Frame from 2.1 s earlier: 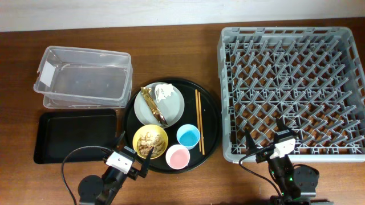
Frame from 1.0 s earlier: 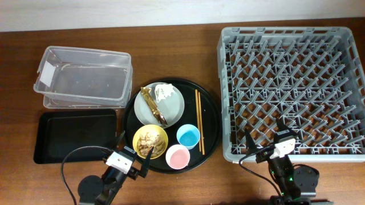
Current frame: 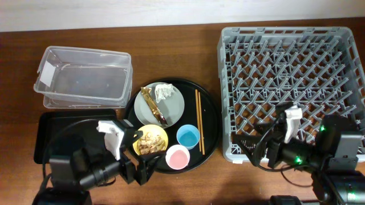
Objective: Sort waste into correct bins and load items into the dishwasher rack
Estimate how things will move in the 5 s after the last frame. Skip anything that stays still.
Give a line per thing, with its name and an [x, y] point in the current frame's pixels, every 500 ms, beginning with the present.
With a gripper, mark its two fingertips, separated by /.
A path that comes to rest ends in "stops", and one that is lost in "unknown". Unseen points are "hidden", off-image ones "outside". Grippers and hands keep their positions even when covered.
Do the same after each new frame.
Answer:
pink cup: [177, 157] [184, 142] [191, 127] [205, 130] [207, 135] [249, 123] [261, 124] [259, 124] [259, 124] hidden hidden
blue cup: [188, 136] [188, 136] [188, 136] [188, 136] [188, 136] [188, 136] [188, 136] hidden [178, 120] [185, 131] [186, 127]
robot's left gripper: [143, 134]/[165, 152] [182, 162]/[191, 165] [192, 150]/[192, 150] [200, 136]/[200, 136] [202, 150]/[202, 150] [187, 131]/[198, 146] [169, 132]/[187, 143] [187, 141]/[199, 147] [186, 129]/[186, 129] [193, 151]/[193, 151] [192, 136]/[192, 136]
robot's right gripper: [236, 137]/[255, 127] [252, 141]/[278, 143] [239, 139]/[260, 131] [213, 145]/[215, 118] [208, 155]/[204, 131] [236, 114]/[244, 110] [252, 121]/[277, 127] [252, 119]/[280, 124] [217, 141]/[233, 122] [212, 152]/[210, 121] [207, 155]/[203, 124]

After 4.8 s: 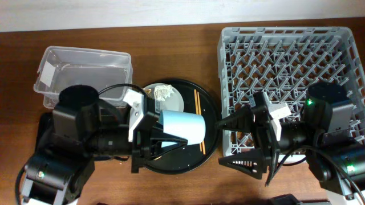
blue cup: [182, 128] [192, 126] [204, 116] [275, 121] [290, 126] [286, 110] [283, 100] [282, 96] [279, 96] [225, 118] [185, 140]
robot's left gripper: [187, 141]/[187, 141] [196, 140]/[196, 140] [195, 131]/[198, 161] [194, 128]/[199, 165] [194, 129]/[198, 166] [193, 129]/[198, 165] [189, 128]/[198, 160] [182, 115]/[201, 134] [182, 119]/[201, 137] [170, 121]/[192, 134] [131, 132]/[160, 133]
robot's right gripper: [221, 160]/[216, 126] [213, 132]/[210, 107] [210, 131]/[208, 117] [291, 117]/[307, 124] [280, 110]/[307, 124] [289, 137]/[291, 138] [286, 94]/[305, 104] [292, 103]/[307, 109] [281, 98]/[292, 103] [237, 120]/[237, 120] [199, 135]/[214, 136]

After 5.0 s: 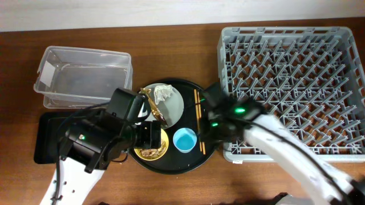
blue cup: [185, 140] [182, 140] [189, 138] [188, 138] [267, 128] [297, 125] [293, 126] stops
gold wrapper: [153, 106] [153, 106] [153, 106] [153, 106] [153, 106] [153, 106] [153, 106] [152, 107] [91, 93] [77, 88] [77, 88]
robot's left gripper: [131, 132]/[160, 133] [173, 139]/[173, 139] [181, 131]/[181, 131] [182, 131]/[182, 131] [175, 121]/[185, 135] [175, 122]/[185, 136] [143, 110]/[165, 111] [146, 113]/[163, 112] [90, 73]/[102, 67] [166, 93]/[171, 95] [102, 76]/[125, 71]
robot's right gripper: [199, 135]/[214, 136] [228, 137]/[246, 137] [192, 155]/[194, 123] [194, 153]/[195, 134] [298, 124]/[316, 134] [283, 112]/[306, 127] [254, 129]/[281, 126] [253, 132]/[279, 130] stops

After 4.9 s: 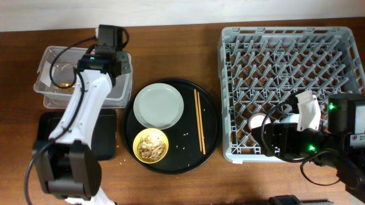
yellow bowl: [151, 146] [151, 146] [125, 133] [104, 121] [97, 117] [100, 116] [102, 113] [132, 131] [162, 149] stops
food scraps: [151, 148] hidden hidden [102, 130] [92, 134] [95, 135] [95, 133] [94, 132] stops
robot's left gripper: [113, 61]/[116, 61] [162, 136]/[181, 140] [168, 156]/[168, 156] [102, 112]/[102, 112] [86, 113]/[86, 113] [105, 124]/[105, 124] [96, 114]/[96, 114] [145, 124]/[145, 124] [159, 151]/[184, 154] [119, 123]/[157, 130] [98, 130]/[134, 142]
robot's right gripper: [253, 132]/[279, 130] [253, 135]/[279, 133] [253, 136]/[279, 134] [253, 136]/[279, 134] [253, 137]/[279, 135] [253, 136]/[279, 135] [253, 136]/[279, 135] [252, 136]/[279, 134] [252, 137]/[280, 135] [249, 135]/[279, 134] [237, 119]/[264, 124]

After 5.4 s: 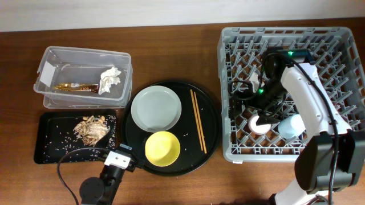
yellow bowl: [163, 149] [163, 149] [167, 148] [231, 116] [286, 83] [268, 95] [264, 97] stops
grey plate: [156, 109] [156, 109] [155, 110] [152, 114] [152, 114] [152, 114] [171, 109] [219, 95] [267, 81] [286, 75] [286, 75]
wooden chopstick: [200, 122] [200, 122] [199, 121] [198, 116] [198, 116] [198, 116] [198, 116] [198, 116] [198, 116] [198, 116] [196, 104]
robot's right gripper: [230, 116]/[255, 124] [200, 114]/[219, 111] [177, 151]/[184, 149] [278, 94]/[278, 94] [300, 85]/[300, 85] [222, 94]/[239, 94] [173, 128]/[178, 128] [297, 70]/[297, 70] [276, 72]/[291, 70] [189, 124]/[197, 121] [196, 127]/[196, 127]

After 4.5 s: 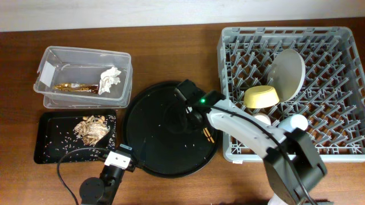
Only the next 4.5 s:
wooden chopstick: [194, 114] [198, 119] [200, 121] [203, 118] [244, 77] [233, 99] stops
wooden chopstick: [198, 116] [196, 103] [211, 100] [234, 100] stops
robot's right gripper: [188, 124]/[196, 122] [196, 128]/[196, 127] [235, 92]/[241, 92] [200, 124]/[203, 123] [242, 84]/[244, 84] [243, 119]/[278, 111] [253, 134]/[283, 129] [248, 126]/[276, 121] stops

